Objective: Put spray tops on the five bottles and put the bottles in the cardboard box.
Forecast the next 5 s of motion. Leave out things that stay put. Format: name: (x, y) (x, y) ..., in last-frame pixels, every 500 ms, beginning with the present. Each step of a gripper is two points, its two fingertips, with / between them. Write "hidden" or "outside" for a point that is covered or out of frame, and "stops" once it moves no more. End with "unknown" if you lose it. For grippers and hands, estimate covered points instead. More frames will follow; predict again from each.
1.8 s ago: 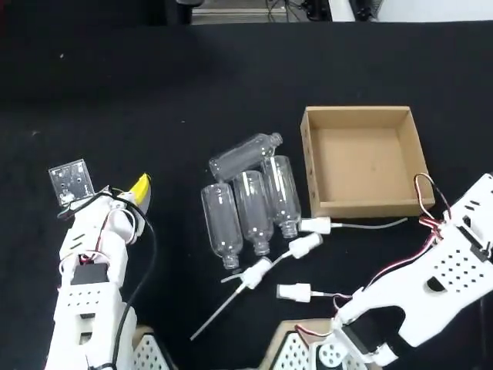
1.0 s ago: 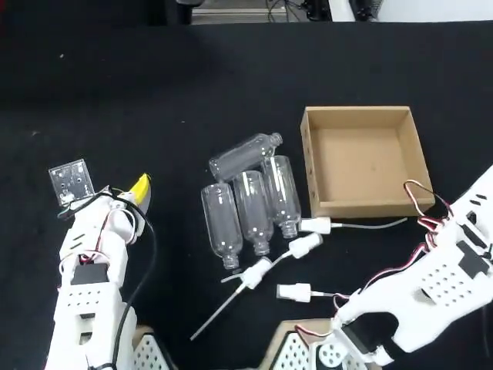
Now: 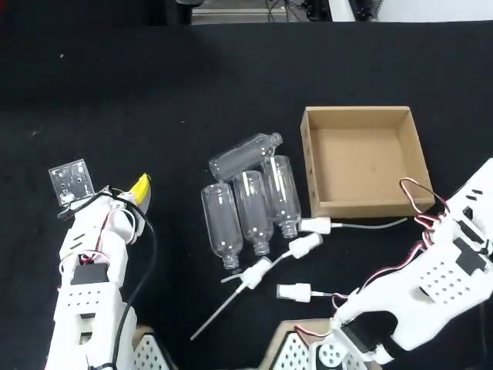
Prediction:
clear plastic bottle: hidden hidden (426, 91) (357, 111) (340, 116) (336, 122) (329, 124) (325, 124) stops
white spray top: hidden hidden (434, 55) (362, 78) (346, 85) (342, 94) (335, 96) (330, 97) stops
right gripper: outside outside (407, 73)/(446, 79) (338, 91)/(375, 94) (322, 94)/(359, 98) (320, 101)/(356, 105) (313, 104)/(349, 108) (307, 106)/(345, 108) (304, 108)/(346, 109) (303, 110)/(356, 113) (308, 114)/(360, 117)

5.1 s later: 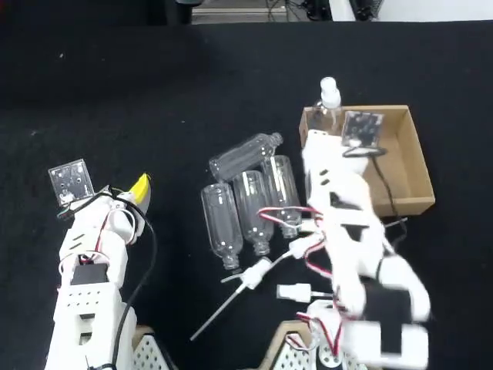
clear plastic bottle: (282, 194) (282, 194) (282, 194) (282, 194) (282, 194) (282, 195) (281, 196) hidden hidden hidden (456, 282)
right gripper: (309, 115)/(360, 117) (342, 163)/(382, 165) (301, 180)/(336, 174) (269, 185)/(300, 175) (258, 186)/(291, 176) (262, 193)/(295, 184) (281, 196)/(314, 191) (326, 198)/(358, 197) (371, 199)/(402, 204) (410, 213)/(438, 227) (441, 247)/(461, 273)

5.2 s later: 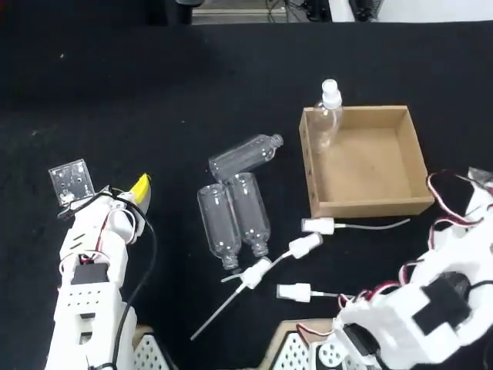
clear plastic bottle: (456, 282) (452, 288) (451, 294) (451, 299) hidden hidden (435, 278) (447, 272) (458, 266) (457, 264) (475, 263)
left gripper: (140, 177)/(146, 174) (140, 177)/(146, 174) (140, 177)/(146, 174) (140, 177)/(146, 174) (140, 177)/(146, 174) (140, 177)/(146, 174) (140, 177)/(146, 174) (141, 180)/(147, 177) (143, 184)/(149, 183) (209, 244)/(213, 249) (262, 270)/(268, 280)
right gripper: (453, 261)/(470, 291) (447, 269)/(462, 301) (446, 276)/(458, 308) (441, 279)/(452, 311) (431, 276)/(440, 308) (432, 270)/(425, 300) (450, 265)/(424, 290) (463, 261)/(432, 280) (475, 256)/(441, 267) (474, 256)/(440, 267) (488, 261)/(459, 263)

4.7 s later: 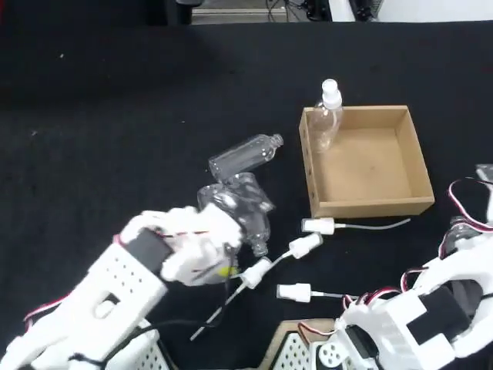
clear plastic bottle: (465, 264) (482, 261) (485, 260) (485, 260) (486, 260) (473, 253) (417, 220) (305, 213) (276, 216) (271, 219) (267, 221)
white spray top: (314, 294) (314, 294) (318, 292) hidden hidden hidden (129, 213) (137, 223) (136, 234) (133, 245) (131, 254)
left gripper: (232, 267)/(236, 273) (283, 272)/(290, 285) (302, 281)/(310, 307) (279, 268)/(286, 288) (256, 255)/(262, 269) (192, 230)/(200, 240) (120, 219)/(129, 232) (112, 230)/(125, 251) (102, 232)/(118, 249) (88, 231)/(106, 241) (79, 227)/(101, 231)
right gripper: (481, 257)/(448, 264) (491, 263)/(466, 261) (491, 262)/(468, 261) (491, 262)/(469, 261) (491, 263)/(470, 261) (487, 256)/(456, 254) (436, 222)/(399, 218) (322, 204)/(288, 214) (292, 204)/(259, 218) (285, 206)/(254, 222) (280, 208)/(250, 225)

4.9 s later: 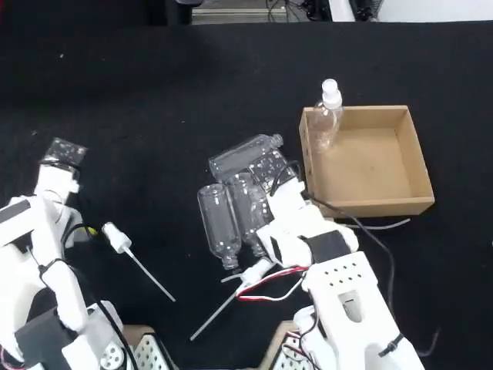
clear plastic bottle: (267, 221) (267, 221) (267, 221) (267, 221) (267, 221) (267, 221) (267, 221) (268, 213) (270, 199) (252, 193) (233, 190)
white spray top: (131, 254) (131, 254) (128, 258) (122, 257) (115, 233) (110, 239) (110, 243) (102, 220) (88, 181) (116, 121) (147, 69)
left gripper: (77, 230)/(97, 234) (85, 217)/(117, 219) (94, 219)/(124, 220) (103, 222)/(126, 223) (114, 201)/(138, 203) (109, 217)/(141, 225) (109, 226)/(143, 235) (101, 199)/(130, 205) (87, 153)/(108, 151) (102, 92)/(136, 89) (119, 40)/(167, 37)
right gripper: (280, 208)/(250, 225) (280, 208)/(250, 225) (280, 208)/(250, 225) (280, 208)/(250, 225) (280, 208)/(250, 225) (280, 208)/(250, 225) (280, 208)/(250, 225) (282, 199)/(250, 216) (286, 185)/(252, 200) (267, 174)/(228, 192) (247, 166)/(205, 187)

